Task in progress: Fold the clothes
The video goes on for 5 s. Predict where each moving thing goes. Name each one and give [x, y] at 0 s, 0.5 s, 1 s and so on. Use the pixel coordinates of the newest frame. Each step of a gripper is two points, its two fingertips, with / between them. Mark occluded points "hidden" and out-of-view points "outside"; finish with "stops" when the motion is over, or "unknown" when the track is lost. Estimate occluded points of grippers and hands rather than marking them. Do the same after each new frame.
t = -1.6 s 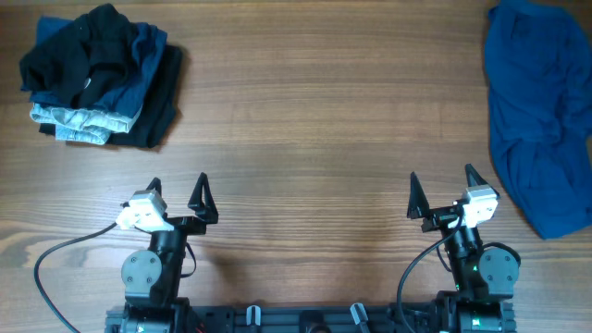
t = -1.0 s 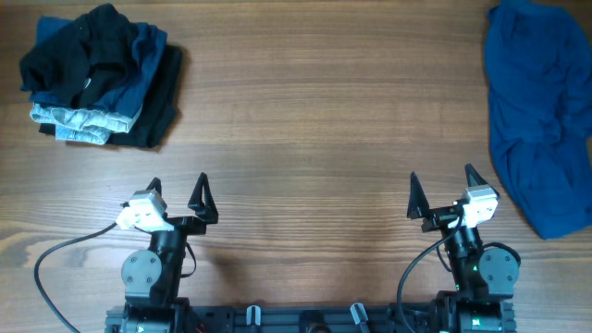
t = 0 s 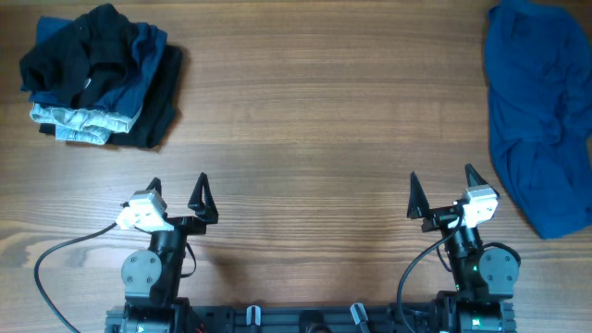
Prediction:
blue t-shirt: [543, 115] [543, 115] [543, 115] [543, 115] [543, 115] [543, 115] [544, 115] [546, 115] [480, 122] [415, 129] [379, 141]
robot's left gripper: [160, 179]/[203, 175] [160, 179]/[203, 175] [171, 171]/[215, 177] [179, 128]/[224, 125] [249, 112]/[289, 114] [251, 112]/[291, 114] [251, 112]/[291, 114] [251, 112]/[291, 114] [217, 80]/[259, 78] [167, 73]/[211, 64] [163, 73]/[207, 64]
robot's right gripper: [415, 174]/[464, 166] [417, 173]/[468, 166] [414, 172]/[467, 156] [412, 100]/[463, 81] [407, 83]/[449, 84] [523, 75]/[556, 101] [544, 97]/[573, 122] [541, 118]/[541, 119] [496, 71]/[497, 71] [336, 126]/[336, 126] [290, 189]/[300, 186]

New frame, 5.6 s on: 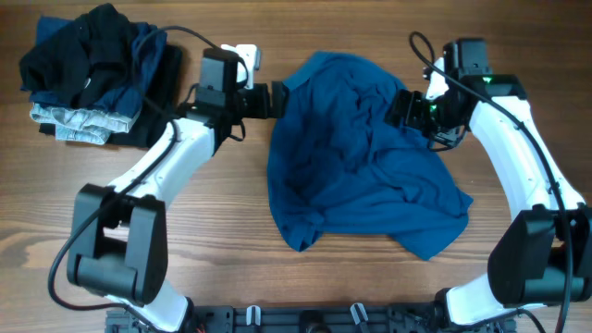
blue t-shirt: [361, 157] [361, 157] [361, 157] [376, 151] [381, 150] [381, 151] [381, 151] [381, 151] [381, 138] [353, 121] [313, 111]
robot's left gripper: [248, 88]/[287, 91] [255, 92]/[293, 96] [249, 95]/[288, 98] [249, 90]/[288, 93] [250, 83]/[289, 87] [266, 80]/[302, 90] [270, 164]/[295, 167] [280, 198]/[305, 202] [308, 202]/[308, 202] [229, 68]/[230, 68] [226, 61]/[226, 61]
robot's right gripper: [387, 119]/[424, 133] [407, 129]/[428, 138] [426, 108]/[426, 108] outside [446, 34]/[487, 47] [429, 82]/[467, 100] [431, 83]/[470, 101] [432, 85]/[471, 102] [431, 91]/[470, 108] [413, 119]/[453, 134] [353, 123]/[384, 127]

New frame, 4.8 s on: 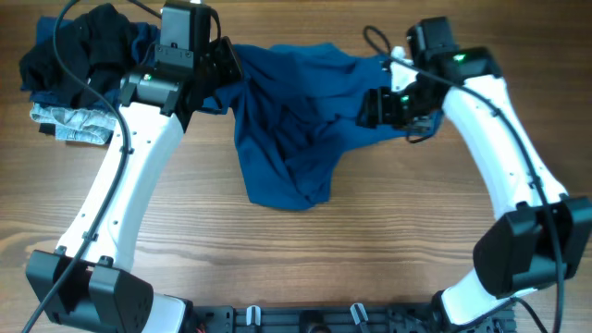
blue t-shirt: [313, 111] [313, 111] [313, 110] [316, 104] [312, 86] [344, 115] [328, 122] [296, 120] [283, 119] [283, 116] [282, 111]
robot's left gripper: [226, 59]/[226, 59] [225, 68]/[225, 68] [225, 67]/[226, 67] [212, 58]/[213, 58] [207, 48]/[207, 47] [221, 60]/[222, 60] [263, 65]/[264, 65] [197, 44]/[198, 44] [176, 44]/[176, 44] [178, 44]/[178, 44] [178, 51]/[179, 51]
robot's right gripper: [357, 122]/[389, 125] [360, 117]/[386, 120] [335, 143]/[340, 144] [380, 107]/[381, 107] [445, 27]/[445, 27] [492, 40]/[492, 40] [407, 74]/[434, 81] [323, 140]/[344, 134] [277, 199]/[298, 183] [271, 202]/[294, 178] [333, 152]/[334, 152]

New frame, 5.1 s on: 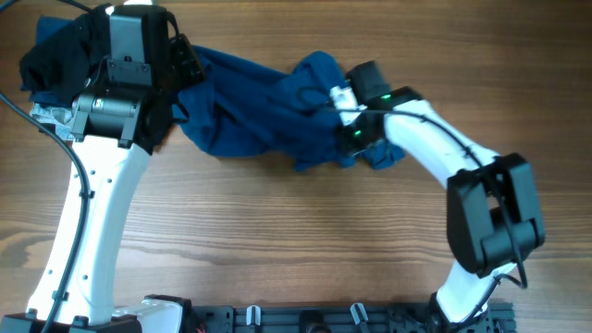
blue t-shirt: [282, 110] [281, 106] [279, 105] [276, 105] [281, 107] [321, 118] [328, 122] [333, 126] [336, 128] [334, 124] [312, 105]
robot's left gripper: [179, 54]/[179, 54] [192, 60]/[193, 60] [192, 60]/[193, 60] [192, 61]/[193, 61] [192, 60]/[193, 60] [184, 77]/[202, 72] [234, 142]/[243, 141] [247, 201]/[272, 197] [254, 190]/[274, 185] [251, 139]/[251, 139] [155, 46]/[155, 46]
robot's right gripper: [345, 143]/[346, 143] [360, 125]/[387, 124] [316, 131]/[343, 133] [324, 141]/[346, 147] [328, 132]/[328, 132] [457, 88]/[458, 88] [452, 98]/[452, 98] [449, 95]/[452, 95] [449, 95]/[452, 95] [450, 92]/[451, 93] [516, 57]/[516, 57]

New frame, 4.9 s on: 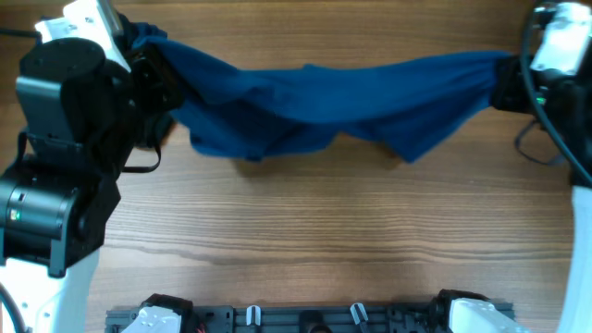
blue t-shirt: [314, 104] [296, 117] [347, 91] [339, 34] [334, 70] [338, 94] [361, 130] [349, 140] stops
robot's left gripper: [160, 49]/[160, 49] [36, 21]/[36, 21] outside outside [211, 31]/[211, 31] [219, 99]/[219, 99] [285, 147]/[285, 147] [273, 193]/[273, 193] [262, 190]/[285, 192] [259, 144]/[308, 150] [260, 112]/[310, 115]
robot's right gripper: [503, 61]/[503, 61] [590, 31]/outside outside outside [490, 31]/[491, 31] [497, 93]/[497, 93] [509, 135]/[510, 136] [485, 172]/[485, 172] [444, 184]/[473, 207] [489, 107]/[522, 127] [479, 108]/[502, 122]

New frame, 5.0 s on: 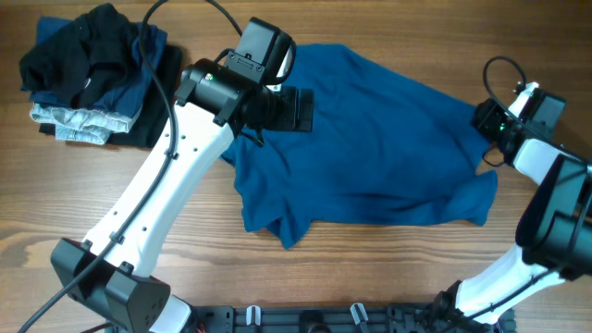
blue t-shirt: [347, 143] [350, 142] [362, 133] stops
robot's left gripper: [260, 112]/[310, 115] [258, 109]/[308, 112] [254, 94]/[304, 97] [256, 95]/[305, 98] [247, 102]/[296, 102] [202, 141]/[249, 127] [239, 211]/[285, 198] [268, 245]/[298, 238] [266, 224]/[278, 221] [230, 201]/[230, 201] [229, 196]/[229, 195]
robot's right gripper: [479, 108]/[502, 122] [474, 107]/[474, 107] [509, 7]/[509, 7] [517, 8]/[518, 9] [509, 19]/[548, 39] [468, 89]/[506, 114] [477, 148]/[520, 182] [451, 181]/[487, 215] [453, 171]/[487, 205] [452, 184]/[487, 218] [451, 200]/[481, 237]

